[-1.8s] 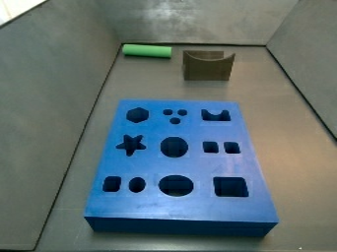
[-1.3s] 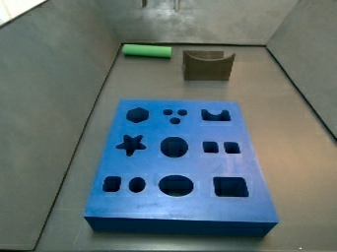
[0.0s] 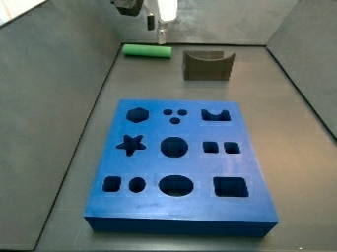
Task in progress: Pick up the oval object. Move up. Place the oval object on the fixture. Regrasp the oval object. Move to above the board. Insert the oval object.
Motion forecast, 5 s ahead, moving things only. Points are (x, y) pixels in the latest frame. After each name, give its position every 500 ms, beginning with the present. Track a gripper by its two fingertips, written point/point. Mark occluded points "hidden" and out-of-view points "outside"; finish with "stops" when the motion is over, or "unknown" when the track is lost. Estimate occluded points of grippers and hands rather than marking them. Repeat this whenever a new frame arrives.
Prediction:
green oval peg: (147, 51) (147, 51) (147, 51) (147, 51) (148, 50) (147, 48) (146, 48) (146, 47) (146, 37) (146, 25) (145, 9)
gripper: (163, 43)/(153, 31) (161, 49)/(158, 36) (160, 55)/(162, 41) (158, 54)/(162, 42) (162, 60)/(167, 48) (163, 56)/(165, 51) (161, 55)/(163, 50) (162, 57)/(164, 51) (162, 43)/(164, 38) (163, 32)/(165, 28) (163, 17)/(165, 13)

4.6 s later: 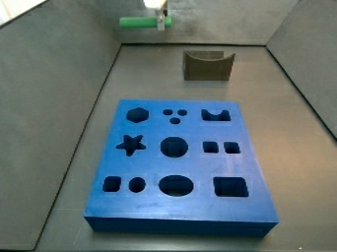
green oval peg: (145, 22) (145, 6) (144, 3) (148, 0) (174, 5) (187, 6) (200, 6) (205, 2) (210, 1) (212, 10) (213, 32)
gripper: (163, 29)/(165, 25) (163, 13)/(165, 9) outside outside (205, 5)/(195, 2) (214, 6)/(199, 5) (219, 3)/(203, 5) (219, 2)/(204, 4) (219, 3)/(203, 3) (215, 25)/(201, 25) (214, 48)/(201, 48)

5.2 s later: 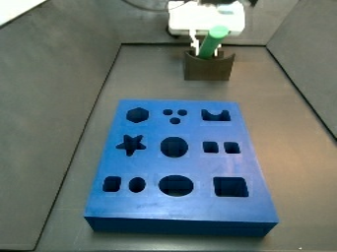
green oval peg: (212, 42) (212, 53) stops
gripper: (214, 56)/(201, 56) (224, 57)/(194, 57) (228, 35)/(197, 36) (223, 26)/(190, 26) (204, 25)/(171, 25) (186, 33)/(153, 32) (181, 53)/(150, 46) (178, 60)/(153, 45) (175, 61)/(159, 39) (173, 62)/(165, 32) (167, 61)/(168, 27)

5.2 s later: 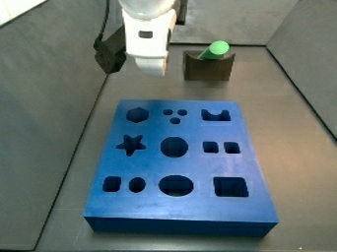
green oval peg: (212, 53) (212, 53) (212, 53) (212, 53) hidden hidden (215, 41) (223, 17) (227, 4) hidden hidden
gripper: (165, 61)/(169, 27) (164, 61)/(167, 26) (170, 60)/(171, 26) (187, 61)/(187, 26) (199, 61)/(200, 26) (209, 61)/(210, 27) (215, 44)/(216, 29) (227, 15)/outside outside outside outside

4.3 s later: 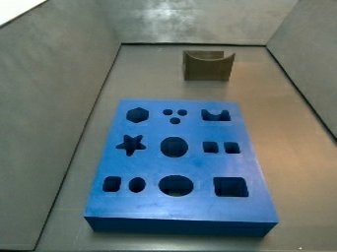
green oval peg: hidden hidden (174, 1) (162, 2) (143, 5) (154, 8) (164, 15) (175, 36) (191, 57) (196, 79) (195, 97)
gripper: outside outside outside outside outside outside outside outside (223, 24)/(180, 21) (217, 59)/(179, 50) (208, 83)/(181, 68)

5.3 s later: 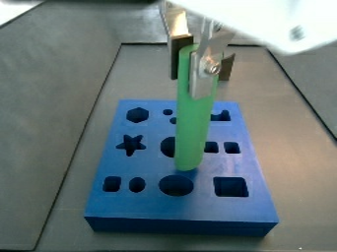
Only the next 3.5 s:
green oval peg: (194, 108) (187, 116) (184, 120) (181, 125) (177, 129) (179, 134) (183, 148) (177, 163)
gripper: (202, 95)/(182, 78) (191, 104)/(177, 84) (183, 105)/(182, 84) (169, 115)/(176, 92) (166, 118)/(173, 95) (166, 125)/(173, 102) (178, 134)/(183, 111) (167, 163)/(174, 139)

